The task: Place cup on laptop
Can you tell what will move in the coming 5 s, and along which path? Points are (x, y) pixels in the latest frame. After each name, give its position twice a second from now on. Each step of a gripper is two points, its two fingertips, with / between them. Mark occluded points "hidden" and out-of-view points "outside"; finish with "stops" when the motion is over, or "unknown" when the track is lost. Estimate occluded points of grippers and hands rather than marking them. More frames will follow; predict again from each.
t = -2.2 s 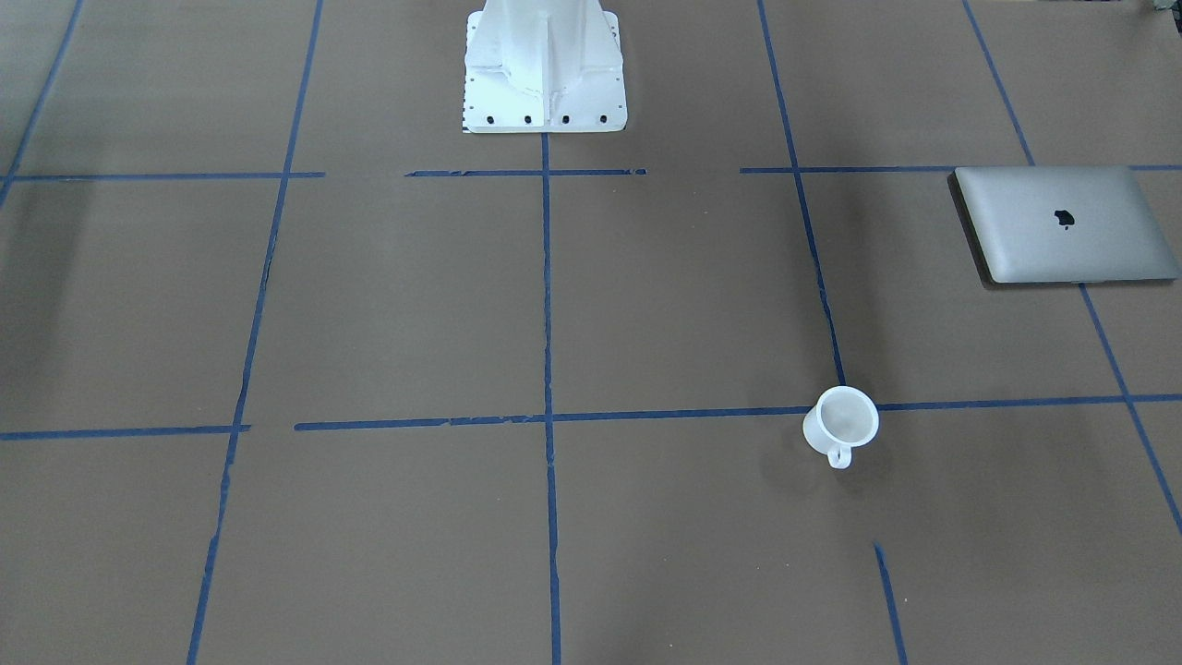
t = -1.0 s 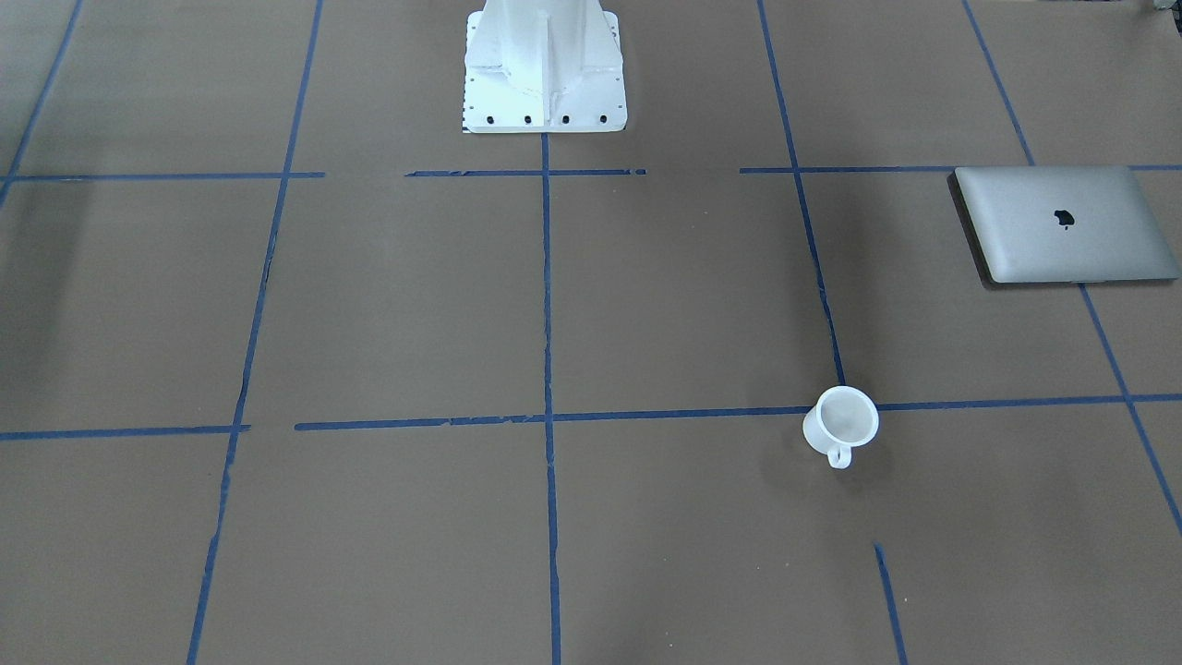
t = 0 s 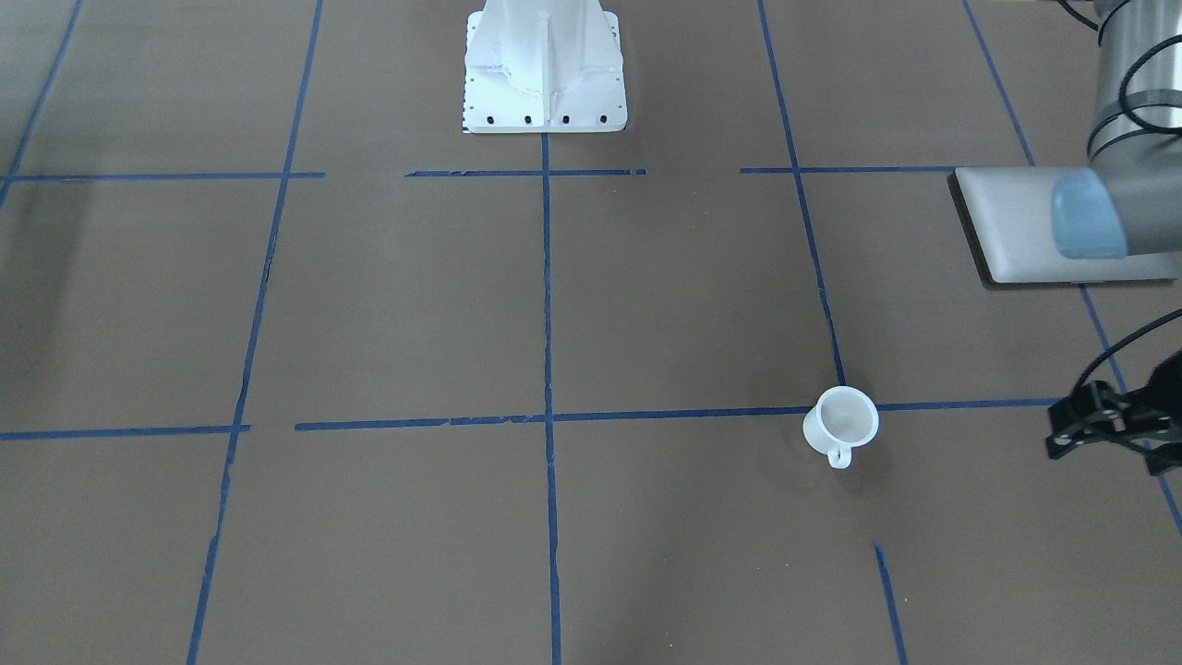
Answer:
white cup: (840, 423) (840, 423) (840, 423) (840, 423) (840, 423) (843, 417) (847, 411) (901, 385) (984, 349) (1058, 311) (1078, 266)
robot's left gripper: (1147, 467)/(1056, 450) (971, 512)/(888, 500) (911, 497)/(837, 485) (873, 475)/(805, 463) (865, 462)/(802, 453) (853, 460)/(812, 453) (841, 455)/(829, 454) (850, 441)/(838, 440) (945, 434)/(932, 433) (1070, 353)/(1057, 351) (1102, 267)/(1090, 266)

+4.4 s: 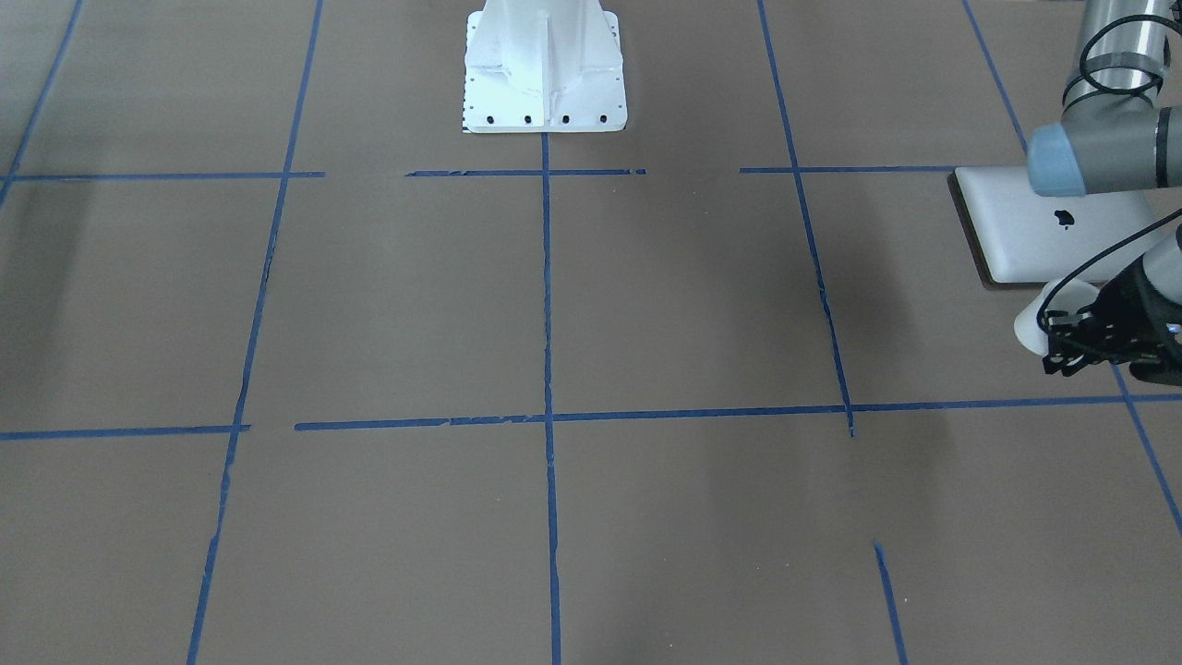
white cup: (1055, 318) (1075, 272) (1095, 227) (1105, 207) (1105, 209) (1103, 209) (1103, 209) (1097, 209) (1095, 211) stops
robot's left gripper: (1059, 369)/(1046, 367) (1099, 276)/(1088, 275) (1107, 246)/(1097, 246) (1111, 250)/(1100, 249) (1109, 252)/(1099, 252) (1108, 252)/(1098, 252) (1107, 250)/(1097, 250) (1102, 250)/(1092, 250) (1100, 250)/(1090, 250) (1114, 250)/(1078, 248) (1123, 246)/(1069, 239)

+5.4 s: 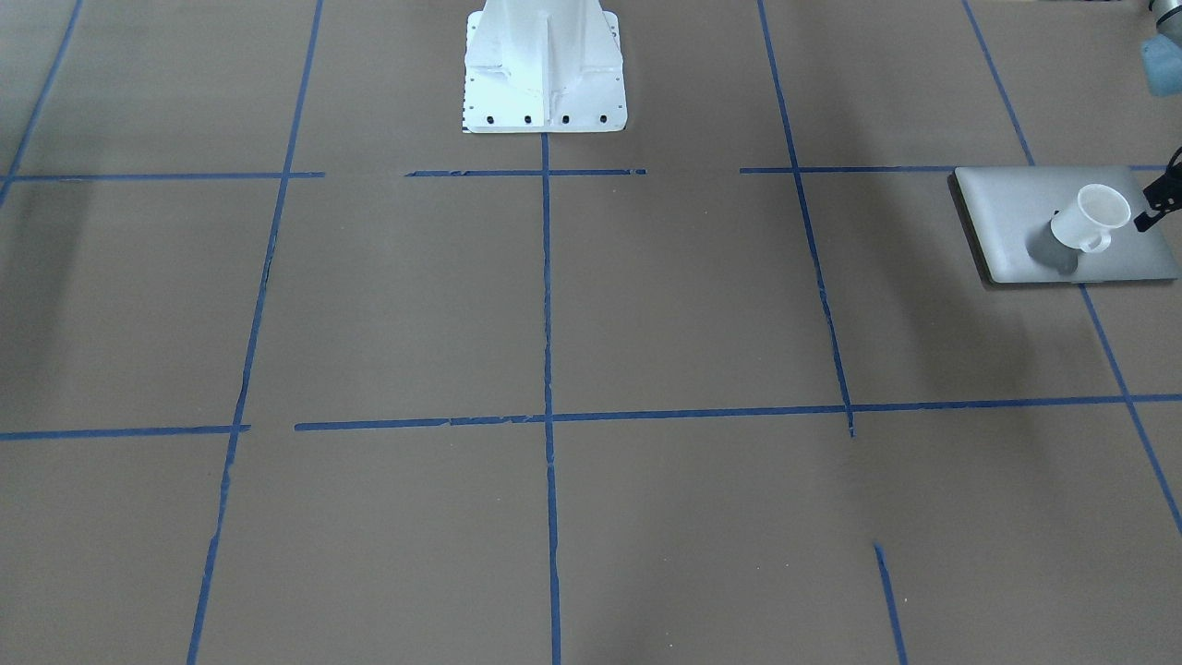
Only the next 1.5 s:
robot's left gripper: outside/(1135, 230) outside outside outside

